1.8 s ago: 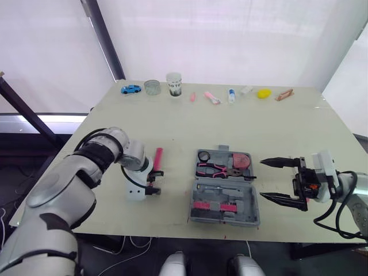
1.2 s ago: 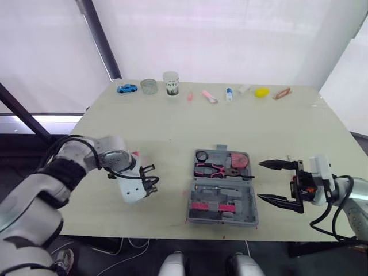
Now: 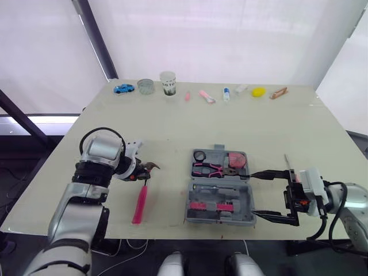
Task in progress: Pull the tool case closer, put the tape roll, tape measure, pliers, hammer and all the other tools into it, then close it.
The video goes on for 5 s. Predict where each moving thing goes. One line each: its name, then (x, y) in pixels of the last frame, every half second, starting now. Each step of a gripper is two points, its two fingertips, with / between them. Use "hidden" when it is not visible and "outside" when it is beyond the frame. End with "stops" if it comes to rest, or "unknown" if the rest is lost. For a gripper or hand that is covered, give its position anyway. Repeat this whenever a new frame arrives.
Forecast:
pink-handled hammer: (144, 191) (149, 190) (151, 188) (152, 188) (152, 188) (153, 182) (172, 179) (204, 181) (217, 187) (223, 194) (223, 197)
left gripper: (147, 175)/(146, 178) (154, 170)/(152, 175) (150, 174)/(160, 174) (150, 175)/(160, 174) (154, 173)/(158, 173) (162, 165)/(165, 167) (188, 165)/(190, 167) (225, 178)/(226, 180) (238, 189)/(239, 192) (241, 196)/(242, 199) (241, 192)/(242, 200)
right gripper: (251, 212)/(250, 175) (251, 207)/(251, 172) (254, 197)/(254, 164) (257, 194)/(255, 161) (257, 195)/(255, 163) (256, 194)/(257, 163) (263, 200)/(265, 169) (282, 211)/(286, 180) (289, 212)/(294, 181) stops

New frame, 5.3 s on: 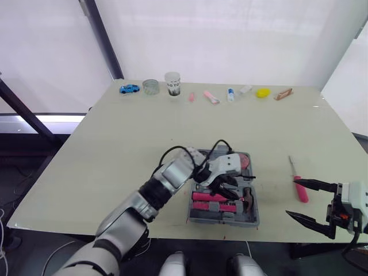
pink-handled screwdriver: (298, 182) (298, 182) (298, 182) (298, 182) (298, 182) (298, 182) (298, 182) (294, 181) (285, 190) (278, 197) (277, 198)
left gripper: (237, 183)/(239, 199) (228, 196)/(228, 200) (223, 182)/(223, 185) (201, 177)/(206, 182) (179, 171)/(190, 180) (157, 165)/(173, 178) (185, 158)/(190, 184) (181, 164)/(186, 190) (176, 168)/(182, 195) (172, 172)/(178, 199) (171, 176)/(178, 202)
right gripper: (285, 211)/(293, 181) (283, 209)/(290, 179) (271, 192)/(283, 169) (278, 189)/(292, 170) (285, 185)/(302, 170) (292, 182)/(311, 171) (285, 175)/(305, 171) (292, 181)/(297, 179) (282, 189)/(288, 187) (275, 197)/(281, 195) (285, 192)/(298, 182)

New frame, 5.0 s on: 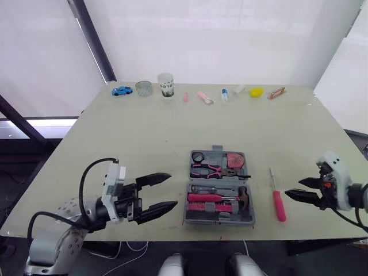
pink-handled screwdriver: (277, 198) (277, 198) (277, 198) (277, 198) (279, 196) (296, 200) (305, 200) (287, 186) (279, 187) stops
left gripper: (171, 176)/(178, 202) (169, 181)/(178, 208) (155, 184)/(154, 220) (160, 180)/(159, 216) (163, 177)/(165, 210) (167, 174)/(169, 207) (172, 172)/(174, 204) (175, 173)/(178, 206) (182, 177)/(183, 210) (182, 175)/(181, 209) (173, 168)/(173, 200)
right gripper: (285, 192)/(298, 182) (288, 198)/(273, 175) (289, 200)/(266, 185) (287, 200)/(267, 192) (281, 196)/(276, 195) (297, 201)/(291, 200) (304, 202)/(300, 200) (282, 186)/(285, 183) (275, 186)/(281, 183) (267, 185)/(285, 181) (258, 177)/(283, 174)

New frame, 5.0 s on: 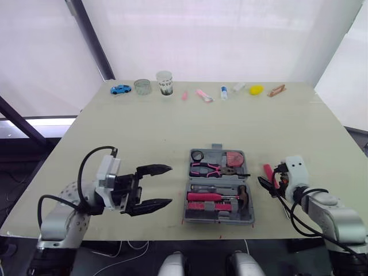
pink-handled screwdriver: (276, 188) (276, 188) (277, 188) (254, 182) (229, 201) (224, 213) (217, 214) (215, 216) stops
left gripper: (173, 168)/(173, 200) (172, 166)/(172, 197) (172, 165)/(172, 195) (167, 171)/(167, 201) (149, 184)/(149, 215) (144, 187)/(144, 219) (144, 189)/(143, 221) (144, 191)/(143, 222) (147, 190)/(147, 222) (149, 192)/(151, 222) (136, 182)/(148, 198)
right gripper: (258, 177)/(283, 174) (261, 181)/(283, 178) (268, 185)/(281, 182) (250, 183)/(254, 178) (232, 203)/(233, 198) (228, 215)/(228, 211) (223, 217)/(223, 212) (210, 231)/(212, 207) (206, 214)/(206, 206) (210, 214)/(210, 212) (235, 202)/(236, 200)

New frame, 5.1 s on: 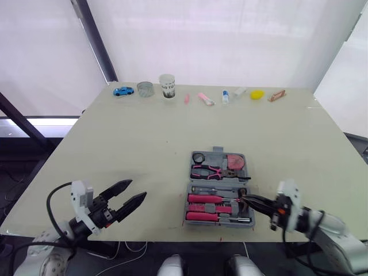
pink-handled hammer: (220, 198) (220, 198) (220, 198) (220, 198) (220, 201) (219, 206) (219, 210) stops
pink-handled screwdriver: (214, 217) (214, 217) (214, 217) (214, 217) (214, 220) (214, 226) (215, 230) stops
grey tool case: (219, 188) (219, 188) (219, 188) (219, 188) (219, 190) (219, 195) (218, 198) stops
left gripper: (132, 180)/(147, 193) (130, 189)/(139, 197) (157, 186)/(160, 190) (184, 181)/(184, 183) (191, 181)/(191, 183) (191, 185)/(191, 187) (190, 190)/(190, 192) (189, 191)/(189, 193) (164, 189)/(167, 193) (148, 183)/(158, 201) (186, 198)/(188, 205)
right gripper: (241, 198)/(242, 196) (256, 198)/(262, 189) (258, 191)/(262, 185) (248, 185)/(249, 183) (244, 187)/(244, 185) (245, 190)/(245, 189) (244, 193)/(244, 191) (243, 194)/(243, 192) (265, 195)/(266, 189) (275, 194)/(282, 181) (251, 185)/(253, 179)

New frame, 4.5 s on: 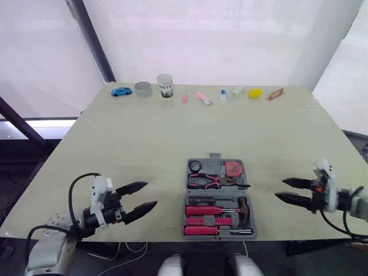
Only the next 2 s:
left gripper: (148, 183)/(158, 201) (186, 198)/(188, 205) (201, 206)/(201, 208) (191, 207)/(191, 209) (173, 208)/(174, 210)
right gripper: (275, 194)/(282, 181) (251, 185)/(253, 179) (236, 180)/(237, 178) (237, 177)/(238, 175) (246, 172)/(246, 171)

